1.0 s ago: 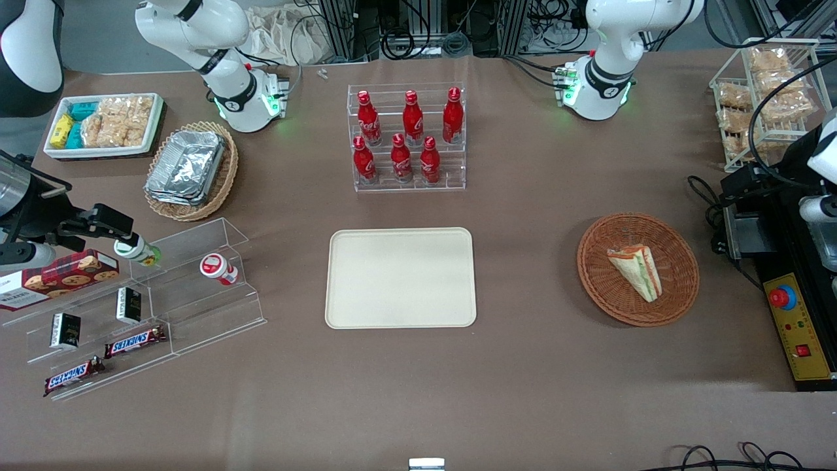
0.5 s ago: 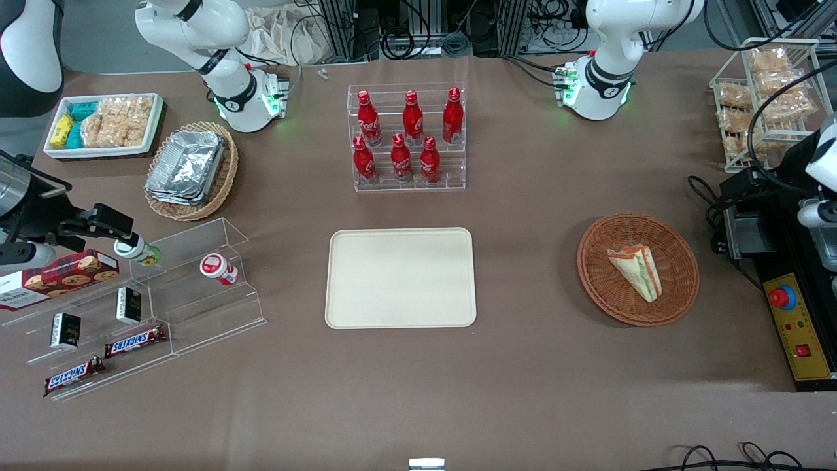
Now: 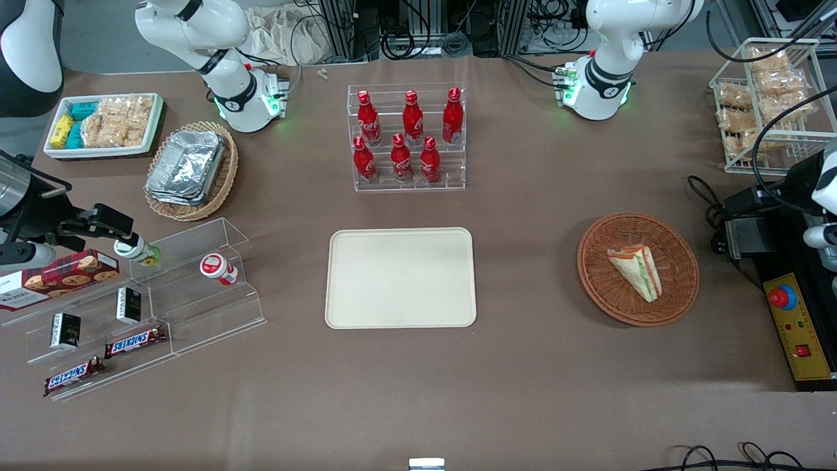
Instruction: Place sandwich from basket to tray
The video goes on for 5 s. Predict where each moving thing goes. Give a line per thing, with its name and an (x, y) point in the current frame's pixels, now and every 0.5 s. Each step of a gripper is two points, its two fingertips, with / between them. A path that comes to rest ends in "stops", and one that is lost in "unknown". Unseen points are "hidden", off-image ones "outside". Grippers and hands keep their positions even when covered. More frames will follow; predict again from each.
wrapped triangular sandwich: (637, 270) (637, 270) (637, 270) (637, 270) (637, 270) (637, 270) (637, 270) (640, 272) (642, 273) (664, 259) (638, 250)
gripper: (724, 218)/(774, 212) (697, 249)/(734, 231) (670, 267)/(700, 243) (642, 274)/(669, 249) (635, 274)/(660, 251) (630, 272)/(655, 249) (626, 274)/(648, 253) (629, 271)/(637, 263) (636, 271)/(641, 266) (659, 257)/(664, 253) (646, 241)/(653, 237)

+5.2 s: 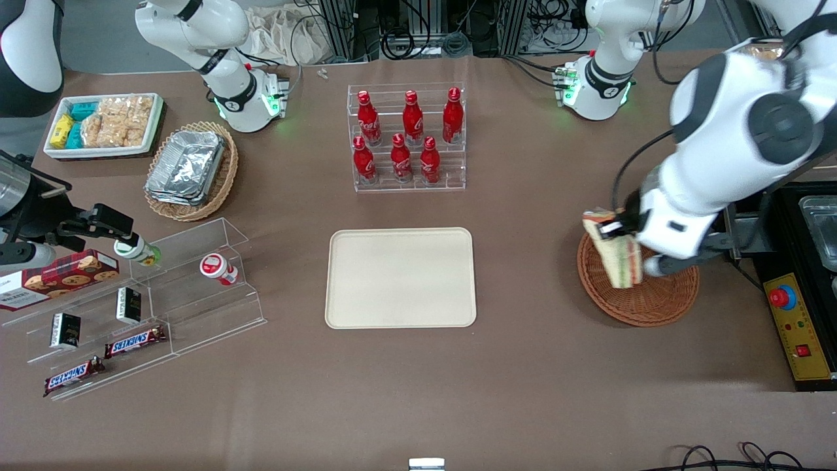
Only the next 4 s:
wrapped triangular sandwich: (615, 247) (526, 270) hidden hidden hidden (451, 284) stops
gripper: (605, 239)/(613, 236) (522, 259)/(529, 258) (471, 268)/(478, 267) (457, 271)/(463, 271) (448, 273)/(455, 273) (440, 280)/(468, 278) (475, 294)/(515, 288) (572, 299)/(615, 283) (666, 254)/(714, 239)

